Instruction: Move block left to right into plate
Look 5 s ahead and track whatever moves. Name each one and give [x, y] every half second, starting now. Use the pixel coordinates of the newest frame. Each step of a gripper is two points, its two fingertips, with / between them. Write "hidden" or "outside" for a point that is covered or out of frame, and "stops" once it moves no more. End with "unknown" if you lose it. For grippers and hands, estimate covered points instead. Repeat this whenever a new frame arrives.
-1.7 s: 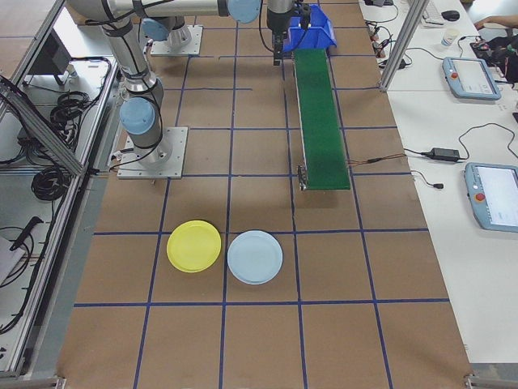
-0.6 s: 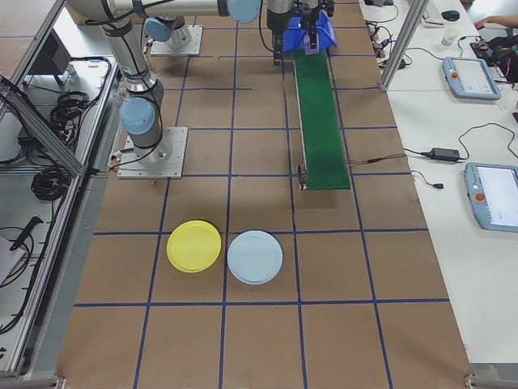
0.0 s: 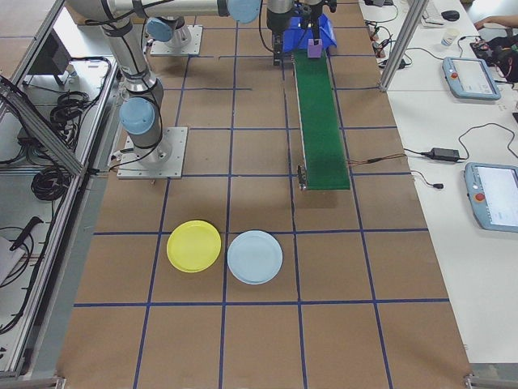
purple block: [315, 49] [315, 53] [316, 58] [317, 63] [317, 67] [318, 71] [318, 76] [319, 81] hidden hidden [321, 99]
yellow block: hidden hidden hidden hidden hidden hidden hidden hidden hidden [313, 37] [311, 48]
left gripper: [277, 65]/[277, 60] [277, 65]/[277, 60] [277, 65]/[277, 60] [278, 65]/[278, 60] [278, 66]/[278, 61] [279, 67]/[279, 62] [280, 70]/[280, 65] [282, 73]/[282, 67] [294, 93]/[294, 86] [314, 128]/[316, 120] [326, 143]/[327, 134]

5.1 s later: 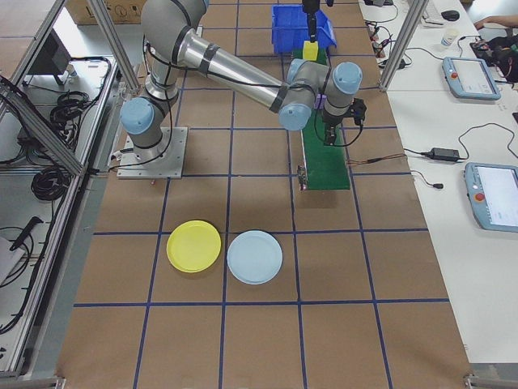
purple block: [321, 99] hidden hidden hidden [325, 126] [325, 130] [326, 137] [327, 143] [328, 148] [323, 160] [297, 203]
yellow block: [310, 50] [311, 55] [312, 60] [312, 65] [313, 69] [314, 74] [315, 80] [316, 85] [317, 89] [317, 95] [318, 102]
left gripper: [329, 146]/[329, 136] [330, 150]/[330, 140] [332, 153]/[331, 143] [332, 153]/[331, 142] [332, 153]/[331, 142] [332, 153]/[331, 143] [333, 155]/[332, 145] [334, 157]/[332, 147] [334, 161]/[333, 150] [328, 173]/[326, 161] [301, 216]/[298, 203]

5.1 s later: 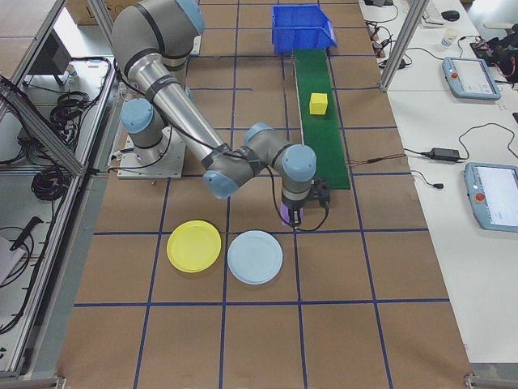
purple block: [291, 212] [271, 227] [251, 242] [247, 246] stops
yellow block: [318, 104] [319, 110] [320, 115] [321, 121] [322, 126] [322, 131] [323, 139] [324, 148] [296, 169] [262, 194] [222, 217]
left gripper: [295, 225]/[292, 212] [276, 244]/[274, 230] [257, 263]/[255, 247] [289, 219]/[288, 205] [308, 178]/[309, 167] [313, 157]/[316, 146] [317, 158]/[320, 147] [321, 159]/[325, 148] [294, 180]/[297, 168] [260, 204]/[263, 192] [218, 225]/[224, 215]

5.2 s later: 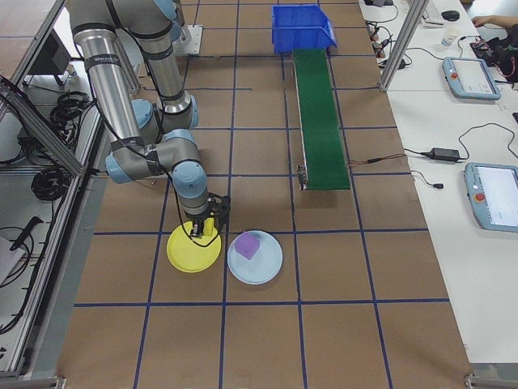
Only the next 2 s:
yellow block: [202, 228] [197, 237] stops
left gripper: [196, 236]/[205, 225] [189, 250]/[200, 236] [228, 205]/[236, 194] [272, 153]/[278, 145] [274, 83]/[276, 76]

